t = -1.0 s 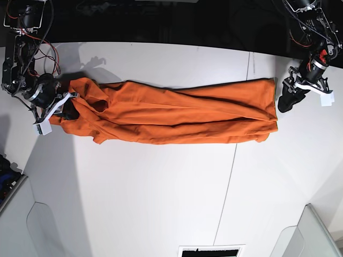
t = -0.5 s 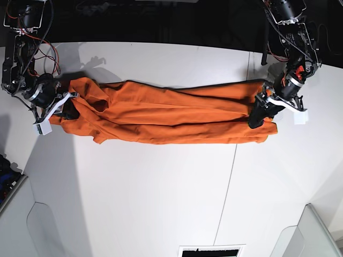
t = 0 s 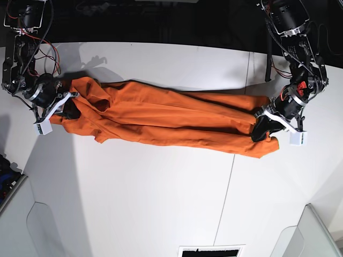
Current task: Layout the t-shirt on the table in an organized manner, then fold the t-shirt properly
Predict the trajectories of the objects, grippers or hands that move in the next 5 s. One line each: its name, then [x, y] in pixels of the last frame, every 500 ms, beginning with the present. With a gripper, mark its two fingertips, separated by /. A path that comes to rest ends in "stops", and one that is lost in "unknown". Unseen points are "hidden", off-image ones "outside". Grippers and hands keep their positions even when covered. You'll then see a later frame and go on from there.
orange t-shirt: [165, 118] [130, 112] [122, 111] [121, 111] [118, 115] [116, 120] [135, 121] [136, 118] [137, 118] [136, 116] [154, 110]
robot's left gripper: [252, 141]/[250, 141] [142, 134]/[141, 132] [138, 125]/[124, 114] [147, 135]/[132, 124] [202, 133]/[187, 125] [191, 106]/[177, 97] [180, 101]/[166, 91] [198, 109]/[184, 102] [211, 134]/[196, 123] [124, 93]/[116, 80] [188, 118]/[179, 109]
robot's right gripper: [76, 119]/[76, 119] [77, 120]/[77, 120] [59, 145]/[49, 146] [50, 119]/[37, 115] [69, 118]/[64, 116] [47, 142]/[46, 141] [121, 151]/[120, 152] [157, 149]/[142, 156] [94, 182]/[94, 182] [131, 171]/[131, 171] [131, 143]/[130, 143]

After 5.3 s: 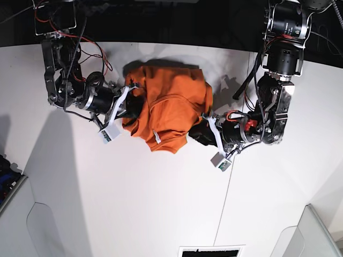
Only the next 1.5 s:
robot's left gripper: [196, 141]/[187, 134] [240, 112]/[234, 105] [254, 23]/[249, 16] outside
robot's right gripper: [142, 121]/[142, 121] [72, 115]/[71, 115] [62, 8]/[62, 8] outside

